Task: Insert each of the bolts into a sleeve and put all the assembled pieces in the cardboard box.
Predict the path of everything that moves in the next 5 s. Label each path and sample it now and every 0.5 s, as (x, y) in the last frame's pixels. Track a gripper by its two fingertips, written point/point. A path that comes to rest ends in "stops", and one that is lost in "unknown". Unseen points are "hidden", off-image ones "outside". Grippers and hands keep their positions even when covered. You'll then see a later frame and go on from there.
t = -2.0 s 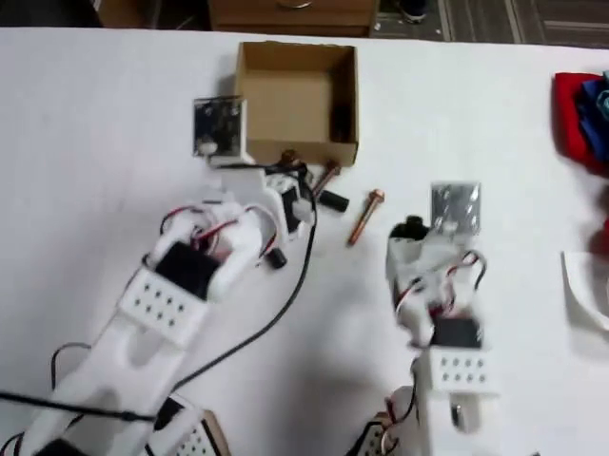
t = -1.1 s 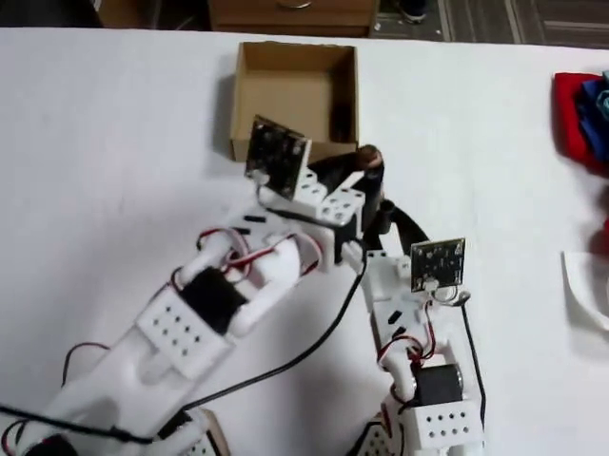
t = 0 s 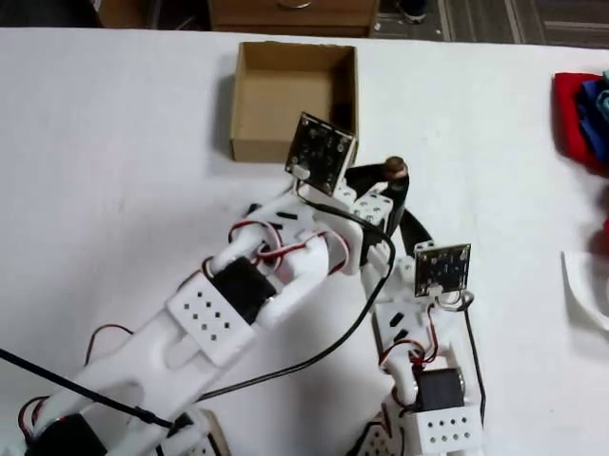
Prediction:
copper bolt: (391, 174) (386, 162) (393, 139) (394, 148) (390, 165) (391, 193) (389, 213) (384, 222) (388, 208) hidden (328, 59)
black sleeve: hidden (389, 214) hidden hidden hidden hidden (388, 218) (383, 227) (387, 213) hidden hidden
left gripper: (386, 168)/(402, 178) (381, 156)/(396, 163) (389, 132)/(405, 141) (389, 139)/(404, 149) (385, 156)/(400, 165) (385, 186)/(400, 195) (362, 194)/(388, 205) (245, 165)/(298, 174) (107, 213)/(144, 213) (119, 240)/(149, 240) (123, 253)/(152, 253)
right gripper: (381, 210)/(399, 209) (381, 209)/(399, 208) (381, 209)/(399, 207) (380, 209)/(399, 207) (380, 209)/(398, 207) (382, 208)/(401, 207) (380, 212)/(399, 211) (374, 222)/(394, 221) (373, 188)/(393, 187) (347, 91)/(365, 90) (325, 62)/(342, 60)

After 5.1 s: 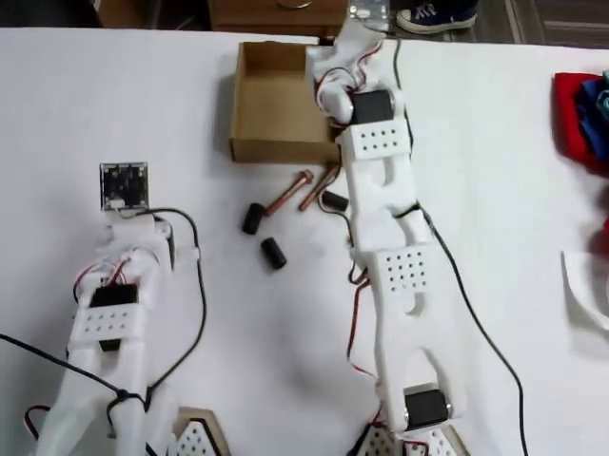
copper bolt: (328, 59) hidden hidden hidden (325, 123) hidden hidden hidden hidden hidden hidden
right gripper: (321, 59)/(338, 57) (322, 106)/(338, 105) (322, 110)/(342, 109) (323, 113)/(345, 112) (322, 123)/(347, 120) (316, 160)/(341, 149) (313, 188)/(338, 173) (317, 197)/(341, 180) (323, 200)/(346, 184) (326, 210)/(348, 194) (332, 215)/(348, 200)

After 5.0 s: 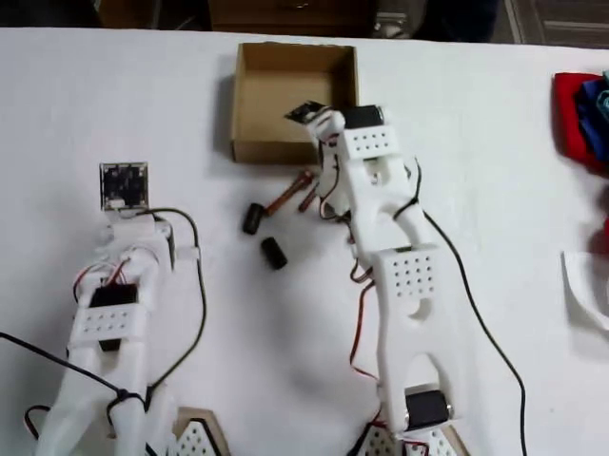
copper bolt: hidden hidden hidden hidden hidden (366, 217) (366, 217) (367, 217) (368, 217) (361, 226) (344, 248)
left gripper: (124, 255)/(152, 255) (124, 255)/(152, 255) (124, 255)/(152, 255) (126, 252)/(155, 253) (169, 231)/(198, 235) (265, 205)/(294, 209) (317, 193)/(344, 195) (334, 197)/(360, 201) (344, 206)/(369, 213) (349, 216)/(369, 223) (344, 228)/(356, 233)
right gripper: (332, 215)/(348, 200) (324, 244)/(340, 232) (321, 252)/(335, 242) (336, 242)/(350, 233) (402, 235)/(418, 231) (462, 255)/(478, 260) stops

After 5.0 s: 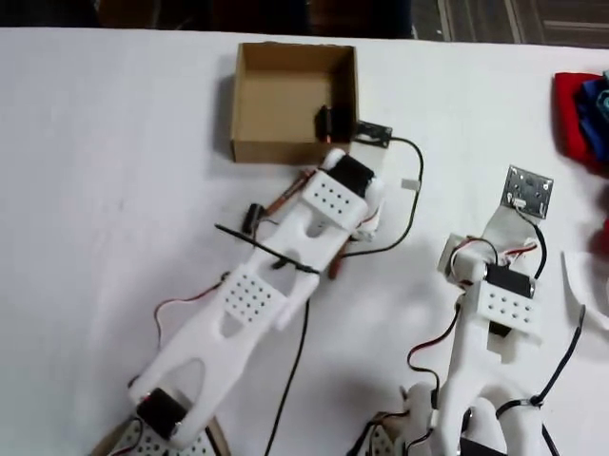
copper bolt: (344, 248) (344, 249) (326, 238) (307, 227) (288, 217) (314, 164) (340, 151) (351, 161) (360, 175) hidden hidden
black sleeve: hidden hidden hidden hidden (427, 226) (399, 214) (366, 217) (359, 219) (360, 219) hidden hidden
left gripper: (344, 228)/(356, 233) (344, 229)/(356, 233) (324, 219)/(336, 221) (303, 208)/(316, 210) (283, 198)/(296, 199) (307, 155)/(322, 158) (332, 146)/(349, 152) (344, 156)/(361, 163) (353, 169)/(369, 177) (355, 171)/(380, 180) (355, 169)/(391, 180)
right gripper: (463, 258)/(480, 263) (463, 258)/(480, 263) (448, 249)/(465, 253) (433, 239)/(450, 242) (418, 230)/(436, 232) (388, 214)/(408, 215) (356, 218)/(375, 214) (350, 219)/(369, 215) stops

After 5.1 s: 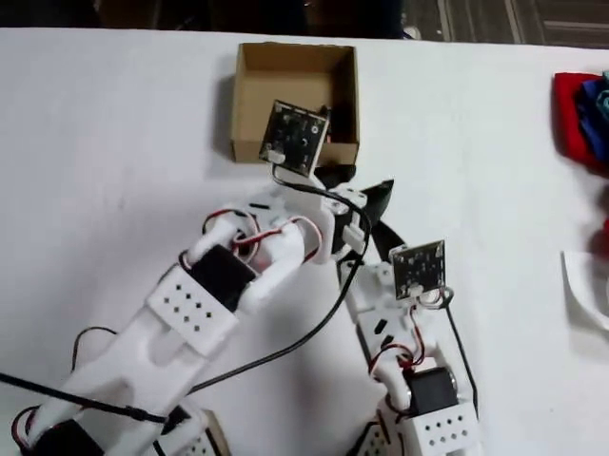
copper bolt: hidden (385, 224) (388, 163) (362, 82) (323, 74) (311, 97) (313, 111) (307, 120) (282, 132) (270, 142) hidden
black sleeve: hidden (383, 231) (387, 170) hidden (309, 85) (310, 93) (312, 105) hidden (280, 130) (266, 142) hidden
left gripper: (355, 169)/(393, 180) (212, 198)/(248, 204) (151, 232)/(181, 234) (148, 250)/(177, 252) stops
right gripper: (348, 219)/(367, 216) (367, 224)/(386, 223) (377, 167)/(397, 167) (353, 84)/(372, 83) (315, 74)/(333, 73) (303, 96)/(320, 94) (304, 109)/(321, 107) (303, 117)/(322, 115) (297, 119)/(322, 114) (279, 123)/(304, 117) (281, 145)/(306, 138)

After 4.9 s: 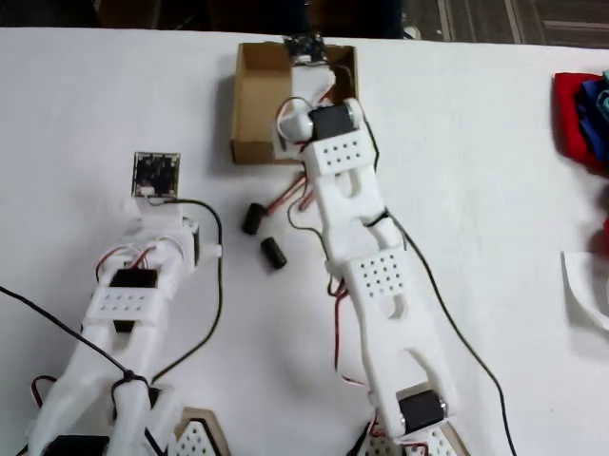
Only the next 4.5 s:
left gripper: (148, 254)/(177, 256) (122, 257)/(150, 251) (113, 256)/(141, 247) (112, 256)/(140, 246) (112, 256)/(140, 246) (112, 256)/(140, 246) (112, 256)/(140, 246) (112, 256)/(140, 246) (112, 256)/(140, 246) (164, 249)/(192, 250)
right gripper: (285, 138)/(311, 131) (257, 167)/(282, 155) (257, 233)/(280, 217) (259, 252)/(282, 235) (262, 255)/(284, 238) (262, 256)/(282, 240) (260, 253)/(277, 240) (261, 253)/(277, 241) (266, 251)/(281, 239) (357, 197)/(375, 192)

